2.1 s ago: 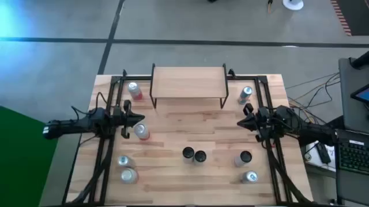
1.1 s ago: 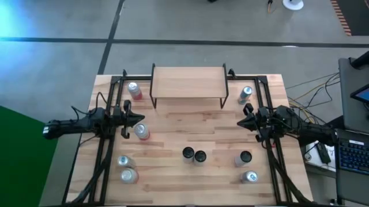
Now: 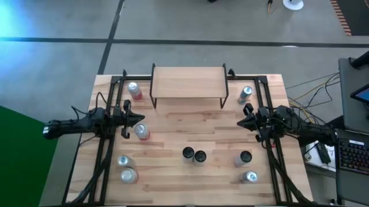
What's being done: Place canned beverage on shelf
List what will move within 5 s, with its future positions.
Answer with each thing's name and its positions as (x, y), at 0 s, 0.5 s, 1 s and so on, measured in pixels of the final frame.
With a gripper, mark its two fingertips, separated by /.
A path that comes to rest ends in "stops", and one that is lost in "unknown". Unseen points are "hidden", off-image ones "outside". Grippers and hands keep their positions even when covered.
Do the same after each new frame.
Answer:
teal beverage can: (245, 95) (245, 95) (245, 95) (245, 95) (245, 95) (245, 95) (245, 95) (244, 91) (243, 86) (239, 71) (229, 67)
robot's left gripper: (145, 117)/(145, 117) (145, 117)/(145, 117) (143, 115)/(143, 115) (144, 105)/(144, 105) (147, 108)/(147, 108) (148, 108)/(149, 109) (146, 104)/(147, 105) (146, 104)/(147, 105) (148, 105)/(148, 106) (150, 103)/(151, 104) (154, 90)/(158, 96)
robot's right gripper: (235, 125)/(235, 125) (233, 120)/(233, 120) (229, 105)/(232, 100) (240, 91)/(249, 86) (241, 84)/(252, 78) (243, 91)/(253, 85) (242, 94)/(251, 88) (243, 94)/(249, 89) (243, 83)/(249, 78) (241, 69)/(248, 64) (229, 62)/(235, 56)

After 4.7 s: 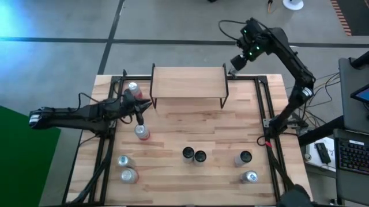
teal beverage can: (236, 66) (225, 67) (220, 74) (215, 81) (212, 85) (210, 86) (210, 84) (210, 82) stops
robot's left gripper: (151, 100)/(153, 103) (162, 85)/(166, 93) (192, 75)/(194, 86) (207, 76)/(208, 87) (209, 79)/(210, 89) (210, 80)/(210, 89) (209, 79)/(210, 88) (208, 78)/(209, 86) stops
robot's right gripper: (236, 63)/(243, 58) (226, 65)/(231, 59) (220, 72)/(224, 66) (215, 82)/(218, 75) (212, 85)/(214, 78) (212, 87)/(213, 79) (212, 85)/(214, 75) (218, 79)/(222, 67) (212, 85)/(217, 74) (206, 81)/(209, 72) (208, 78)/(210, 71)

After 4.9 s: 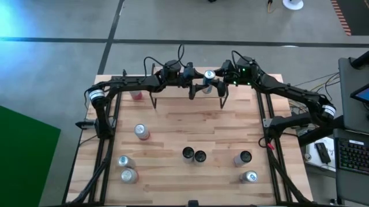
teal beverage can: (208, 82) (211, 73) (214, 64) (215, 65) stops
robot's left gripper: (207, 77)/(208, 85) (204, 81)/(205, 90) (193, 83)/(194, 92) (180, 85)/(182, 95) (176, 86)/(178, 95) (175, 89)/(177, 98) (171, 92)/(174, 101) (172, 92)/(175, 101) (179, 98)/(181, 107) (192, 104)/(192, 114) (207, 115)/(206, 126)
robot's right gripper: (206, 79)/(209, 73) (214, 69)/(217, 63) (211, 62)/(215, 56) (212, 62)/(215, 57) (214, 66)/(219, 58) (222, 60)/(228, 52) (224, 92)/(225, 83) (227, 129)/(227, 121) (240, 149)/(243, 140) (256, 176)/(260, 168) (258, 187)/(262, 173)

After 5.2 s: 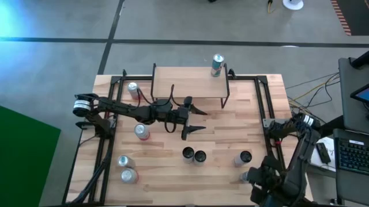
teal beverage can: (248, 177) (248, 177) (248, 177) (248, 177) (248, 177) (249, 177) (245, 177) (231, 170) (217, 144) stops
robot's left gripper: (208, 115)/(206, 127) (207, 116)/(206, 128) (207, 116)/(206, 128) (207, 118)/(205, 130) (206, 121)/(205, 132) (206, 122)/(205, 133) (206, 120)/(205, 132) (205, 134)/(201, 145) (210, 140)/(206, 150) (216, 137)/(213, 148) (217, 140)/(213, 150)
robot's right gripper: (255, 186)/(260, 170) (250, 180)/(258, 166) (250, 183)/(258, 169) (251, 181)/(258, 167) (250, 183)/(256, 169) (251, 181)/(254, 172) (249, 181)/(251, 171) (235, 173)/(237, 162) (220, 148)/(222, 137) (221, 146)/(221, 135) (221, 151)/(220, 140)

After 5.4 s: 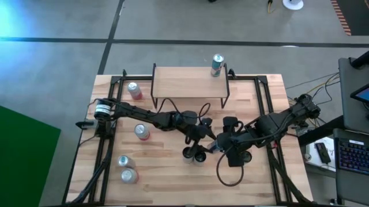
teal beverage can: (217, 145) (215, 144) (214, 143) (216, 136) (216, 125) (213, 113) (213, 109) (213, 107) (214, 99) (216, 89) (217, 80)
robot's left gripper: (218, 140)/(213, 151) (219, 140)/(213, 152) (220, 139)/(215, 149) (220, 133)/(218, 143) (222, 127)/(220, 136) (217, 109)/(217, 117) (217, 107)/(217, 116) (216, 104)/(217, 113) (214, 96)/(216, 107) (203, 89)/(205, 102) (198, 87)/(200, 100)
robot's right gripper: (221, 151)/(220, 140) (220, 149)/(217, 137) (219, 148)/(216, 137) (219, 143)/(218, 129) (226, 131)/(229, 117) (220, 122)/(224, 109) (214, 114)/(217, 102) (209, 109)/(213, 99) (211, 100)/(214, 92) (216, 79)/(220, 72) (214, 77)/(217, 70)

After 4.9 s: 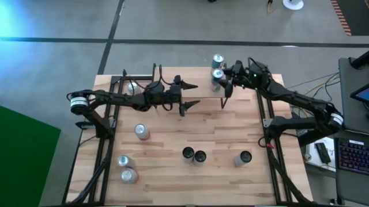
robot's left gripper: (198, 87)/(200, 100) (198, 87)/(200, 100) (198, 86)/(200, 100) (198, 86)/(200, 99) (198, 85)/(200, 98) (198, 84)/(201, 98) (198, 84)/(201, 98) (198, 85)/(201, 98) (190, 87)/(194, 99) (168, 109)/(172, 122) (150, 127)/(158, 136)
robot's right gripper: (214, 78)/(217, 71) (214, 76)/(217, 69) (215, 76)/(218, 69) (216, 75)/(219, 68) (218, 73)/(220, 66) (218, 71)/(222, 64) (216, 73)/(220, 66) (214, 73)/(218, 65) (222, 75)/(227, 68) (223, 98)/(224, 89) (215, 116)/(215, 107)

